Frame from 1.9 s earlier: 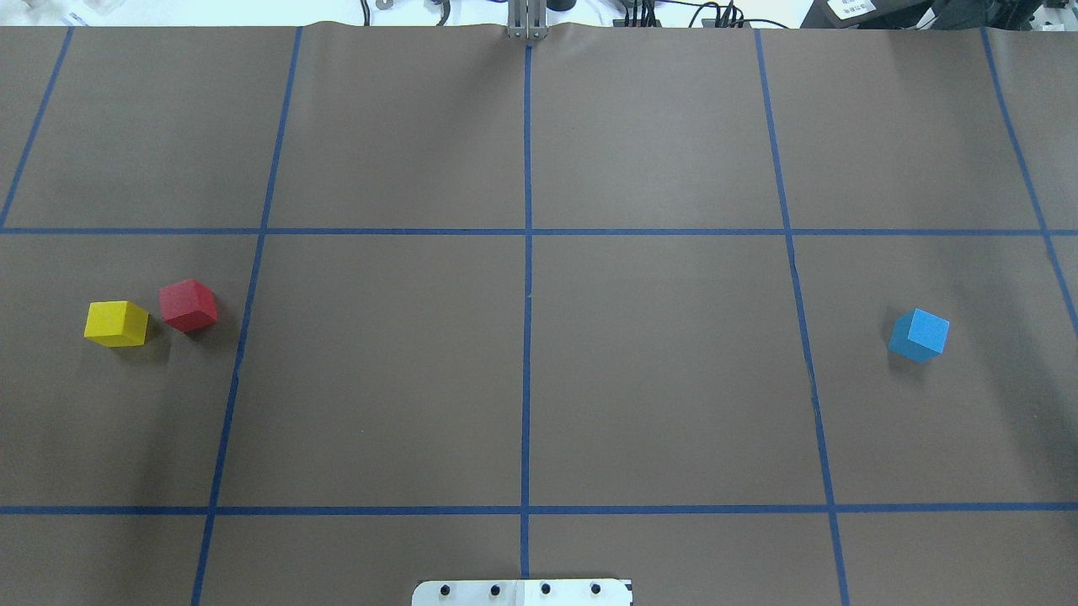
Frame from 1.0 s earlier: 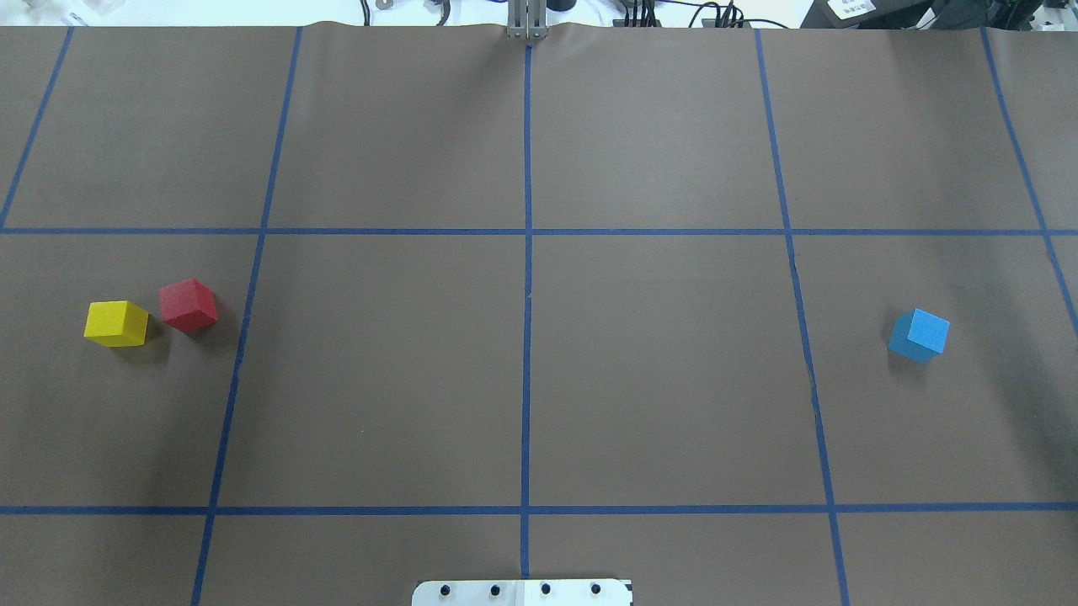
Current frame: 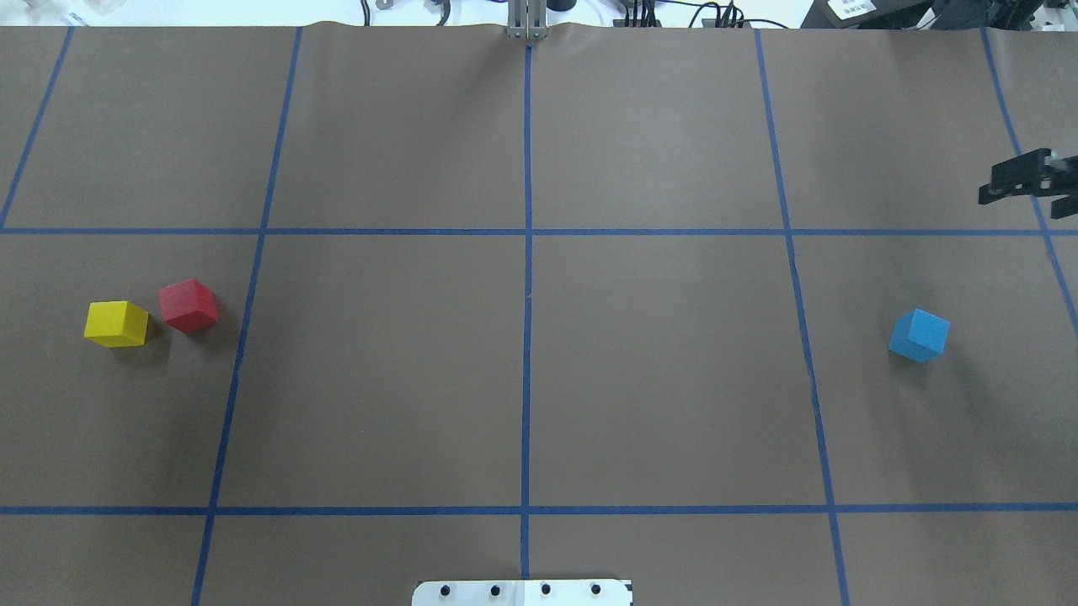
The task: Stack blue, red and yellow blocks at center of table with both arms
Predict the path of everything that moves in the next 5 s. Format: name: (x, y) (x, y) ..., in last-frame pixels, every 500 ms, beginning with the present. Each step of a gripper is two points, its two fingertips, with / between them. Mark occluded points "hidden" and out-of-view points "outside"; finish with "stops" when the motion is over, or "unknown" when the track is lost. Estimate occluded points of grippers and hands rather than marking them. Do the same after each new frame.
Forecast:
blue block: (920, 335) (920, 335) (919, 335) (918, 335) (902, 330) (833, 304) (712, 269) (593, 268) hidden hidden hidden
robot's right gripper: (977, 198)/(1044, 211) (894, 265)/(959, 284) (897, 309)/(961, 331) (891, 324)/(953, 344) (890, 332)/(926, 342) (823, 309)/(859, 311) (692, 271)/(726, 269) (577, 267)/(611, 265) (510, 291)/(544, 290) (497, 301)/(550, 299) (509, 249)/(573, 249)

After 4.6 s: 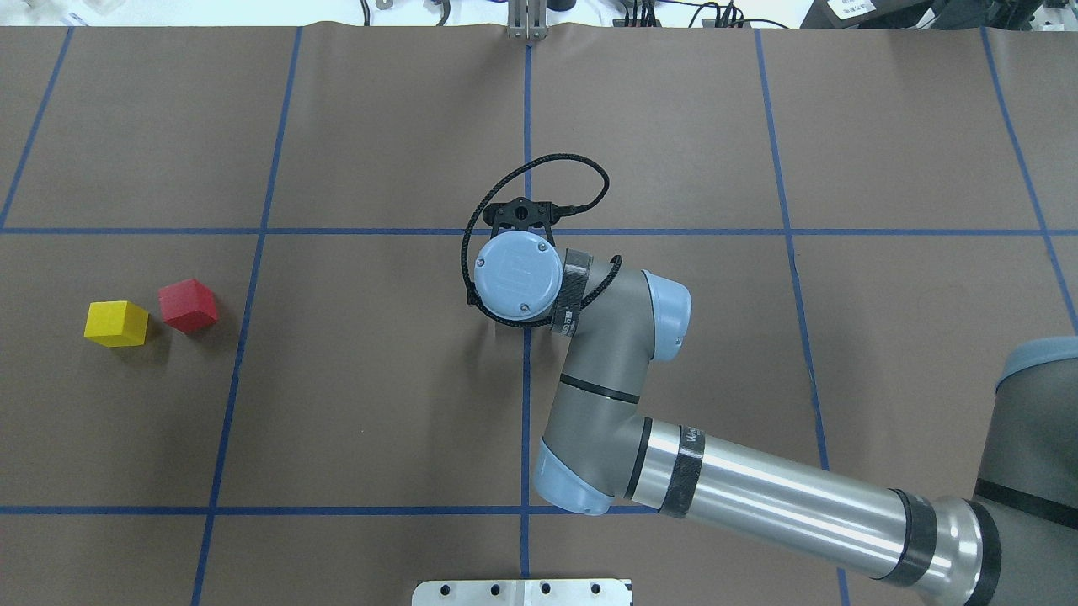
red block: (189, 305) (189, 305) (189, 305) (189, 305) (189, 305) (189, 305) (191, 307) (201, 302) (229, 283) (264, 263) (361, 235)
robot's left gripper: outside outside outside (7, 160)/(50, 202) (130, 242)/(159, 287) (173, 263)/(198, 309) (185, 279)/(208, 324) (188, 297)/(207, 336) (205, 294)/(218, 321) (249, 251)/(273, 269) (337, 213)/(371, 220)
robot's right gripper: (495, 299)/(552, 297) (520, 230)/(585, 231) (697, 109)/(764, 103) (942, 94)/(1005, 73) outside outside outside outside outside outside outside

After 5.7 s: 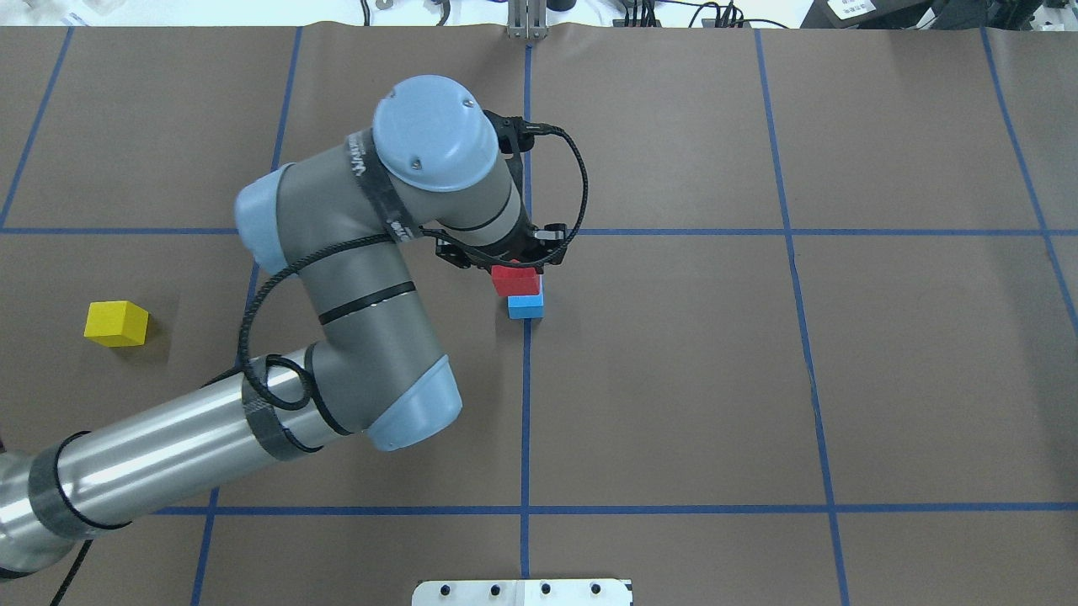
robot's left gripper: (494, 266)/(535, 266) (513, 275)/(552, 272) (505, 275)/(544, 273) (505, 275)/(543, 273) (505, 271)/(543, 269) (504, 275)/(542, 273) (506, 281)/(543, 279) (505, 281)/(544, 280) (494, 277)/(559, 277) (434, 248)/(501, 258) (237, 235)/(300, 264)

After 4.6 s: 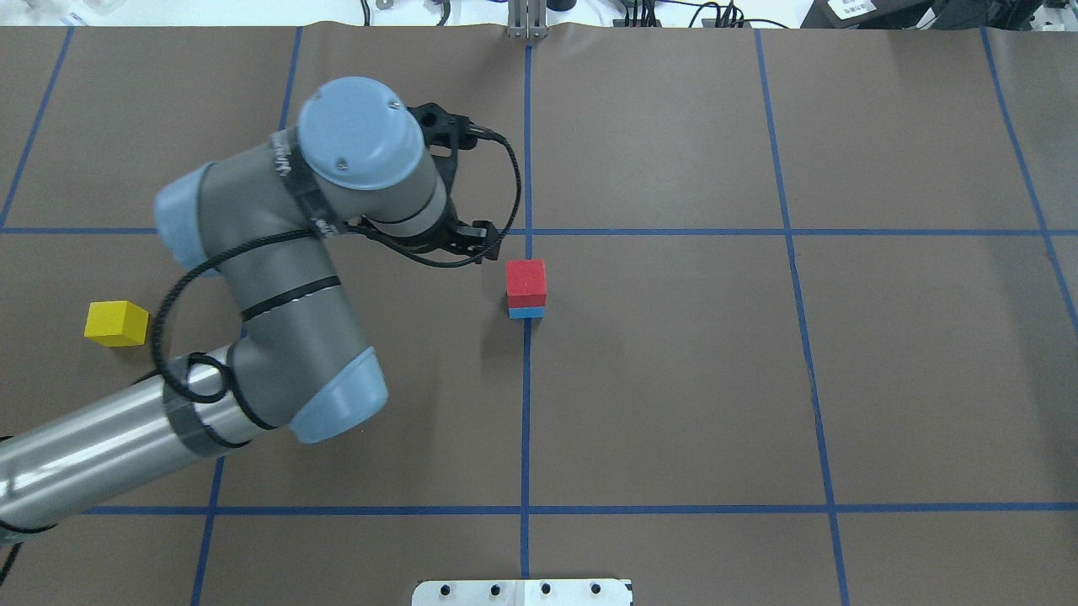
yellow block: (116, 323) (116, 323) (116, 323) (116, 323) (116, 323) (116, 323) (116, 323) (153, 310) (212, 288) (271, 265) (374, 262)
robot's left gripper: (408, 244)/(475, 257) (203, 234)/(265, 267) (61, 256)/(108, 304) (63, 270)/(98, 320) (75, 280)/(96, 336) (98, 297)/(113, 353) (114, 305)/(128, 358) (133, 311)/(141, 342) (157, 298)/(176, 323) (238, 256)/(269, 267) (372, 253)/(410, 257)

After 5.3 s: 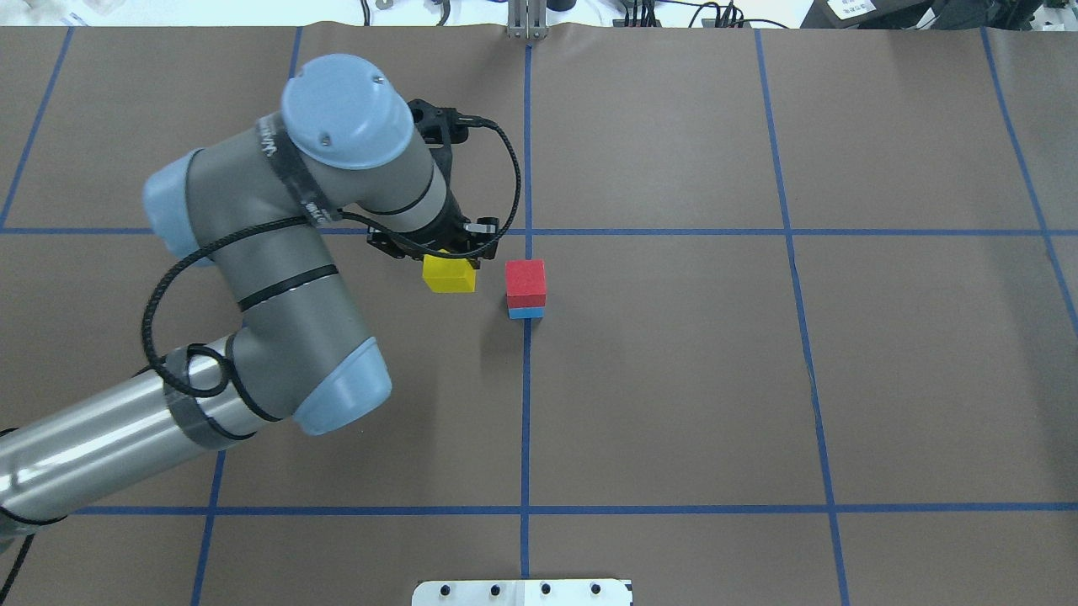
yellow block: (450, 268) (524, 266) stops
robot's left gripper: (437, 260)/(477, 261) (508, 263)/(547, 262) (505, 266)/(544, 266) (503, 267)/(541, 267) (506, 268)/(544, 267) (505, 271)/(544, 270) (505, 271)/(549, 271) (496, 252)/(560, 257) (366, 206)/(438, 223) (56, 138)/(121, 173) outside

